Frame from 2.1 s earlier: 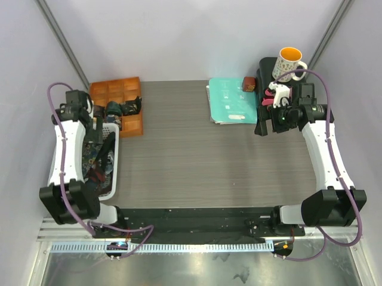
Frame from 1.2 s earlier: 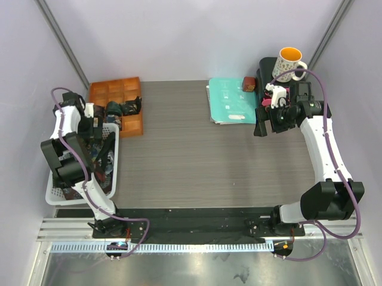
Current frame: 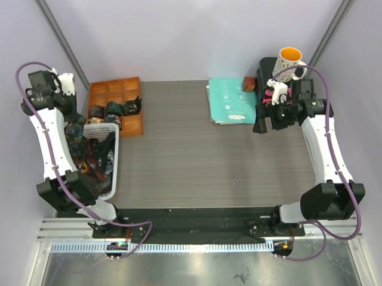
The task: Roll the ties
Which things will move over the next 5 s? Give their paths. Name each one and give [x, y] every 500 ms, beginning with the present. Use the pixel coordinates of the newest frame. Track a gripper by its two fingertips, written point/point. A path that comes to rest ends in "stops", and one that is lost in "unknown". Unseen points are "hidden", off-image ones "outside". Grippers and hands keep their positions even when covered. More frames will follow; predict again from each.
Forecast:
dark floral patterned tie: [75, 135] [156, 115] [187, 160] [187, 161] [187, 161] [188, 161] [191, 157] [226, 123] [240, 137] [253, 151] [232, 171]
robot's left gripper: [76, 118]/[77, 118] [160, 100]/[161, 101] [139, 129]/[154, 139] [161, 137]/[168, 152] [133, 126]/[146, 134] [127, 126]/[141, 133] [127, 123]/[141, 129] [128, 116]/[143, 122] [130, 112]/[144, 118] [138, 118]/[152, 126] [124, 115]/[138, 120]
robot's right gripper: [254, 130]/[272, 125] [253, 127]/[272, 123] [253, 135]/[270, 132] [224, 145]/[237, 142] [181, 147]/[191, 135] [173, 156]/[179, 144] [183, 134]/[183, 134] [258, 73]/[259, 73] [328, 32]/[329, 32] [271, 48]/[271, 48] [171, 132]/[178, 127]

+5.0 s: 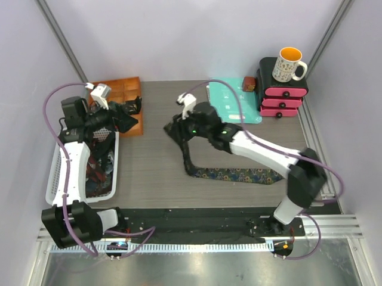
dark floral patterned tie: [230, 172] [224, 172] [224, 172] [224, 173] [223, 174] [223, 176] [224, 163] [225, 150] [227, 165] [226, 170] [225, 170]
robot's left gripper: [124, 115]/[138, 120] [134, 125]/[144, 137] [146, 140]/[150, 152] [145, 140]/[149, 152] [143, 136]/[146, 145] [137, 145]/[140, 154] [138, 153]/[138, 154] [142, 146]/[142, 147] [142, 157]/[142, 157] [141, 161]/[140, 172] [141, 148]/[144, 157]
robot's right gripper: [170, 132]/[178, 127] [226, 140]/[237, 126] [261, 185]/[267, 174] [263, 171]/[269, 160] [262, 183]/[264, 179] [263, 183]/[263, 183] [264, 175]/[264, 175] [278, 150]/[278, 150] [273, 168]/[274, 168] [268, 182]/[272, 162] [245, 173]/[248, 161]

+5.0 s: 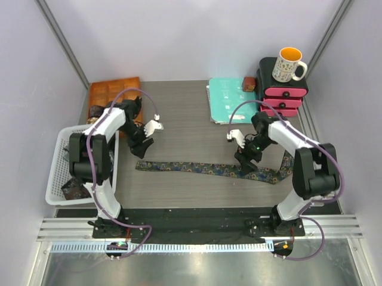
dark floral patterned tie: [224, 170] [224, 170] [226, 168] [230, 165] [235, 166] stops
robot's left gripper: [141, 149]/[143, 158] [136, 162]/[139, 168] [142, 157]/[143, 158] [149, 139]/[149, 139] [155, 150]/[155, 151] [155, 148]/[155, 149] [153, 149]/[153, 150] [141, 130]/[148, 150] [147, 140]/[154, 153] [154, 155]/[162, 162] [159, 166]/[168, 170]
robot's right gripper: [243, 173]/[247, 162] [234, 179]/[236, 170] [235, 175]/[235, 175] [243, 157]/[248, 147] [204, 158]/[207, 139] [161, 160]/[162, 140] [158, 157]/[158, 153] [175, 149]/[175, 149] [174, 152]/[174, 152] [176, 155]/[176, 154] [176, 155]/[175, 154]

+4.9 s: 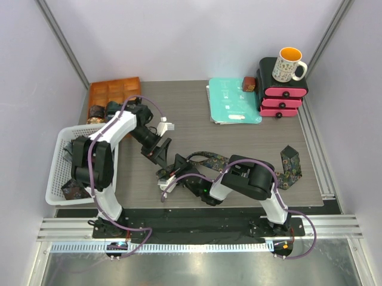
dark floral patterned tie: [235, 168] [235, 168] [233, 168] [230, 168] [229, 169] [228, 170] [228, 168] [229, 157] [229, 150] [228, 154] [227, 159]
robot's left gripper: [158, 164]/[167, 168] [165, 172]/[168, 172] [164, 166]/[164, 166] [156, 164]/[156, 164] [153, 163]/[153, 163] [153, 163]/[153, 163] [152, 162]/[153, 162] [151, 152]/[152, 153] [146, 158]/[147, 158] [143, 154]/[147, 162] [149, 145]/[156, 157]
robot's right gripper: [176, 155]/[176, 155] [175, 155]/[175, 154] [185, 161]/[183, 148] [209, 154]/[212, 132] [250, 176]/[253, 161] [256, 177]/[258, 168] [259, 184]/[259, 184] [270, 144]/[270, 143] [270, 145]/[270, 145] [265, 172]/[267, 155] [264, 153]/[272, 135]

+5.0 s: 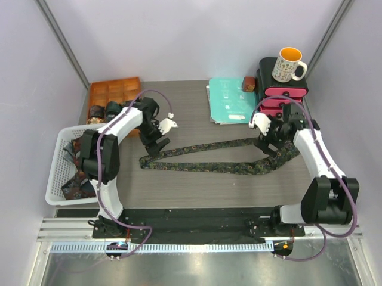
robot's left gripper: [149, 145]/[156, 157] [143, 154]/[146, 160] [146, 140]/[150, 152] [170, 132]/[174, 144] [183, 125]/[186, 137] [219, 131]/[220, 146] [235, 134]/[235, 146] [239, 138]/[238, 149] [238, 144]/[238, 151] [235, 149]/[235, 153] [231, 144]/[233, 153]
robot's right gripper: [264, 153]/[272, 135] [269, 161]/[275, 156] [261, 133]/[266, 129] [253, 142]/[255, 137] [251, 145]/[251, 145] [249, 140]/[249, 140] [251, 142]/[251, 142] [271, 146]/[271, 146] [271, 157]/[272, 157] [270, 166]/[271, 166] [268, 160]/[269, 160]

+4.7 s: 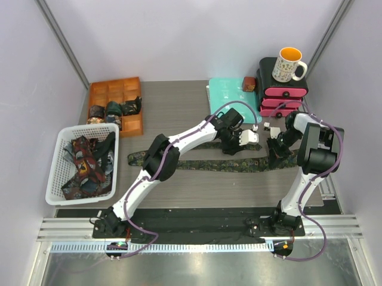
robot's left gripper: [234, 148]/[234, 155] [230, 141]/[232, 149] [214, 152]/[215, 156] [214, 148]/[215, 156] [215, 151]/[215, 155] [216, 152]/[216, 152] [220, 148]/[220, 148] [229, 157]/[229, 158] [233, 164]/[233, 164] [233, 170]/[233, 170] [234, 166]/[234, 166]
robot's right gripper: [270, 167]/[270, 167] [267, 159]/[267, 159] [267, 155]/[267, 155] [266, 153]/[267, 153] [266, 153]/[267, 153] [266, 153]/[267, 153] [267, 153]/[268, 153] [268, 155]/[269, 155] [269, 159]/[270, 159] [270, 163]/[271, 163] [270, 165]/[270, 165]

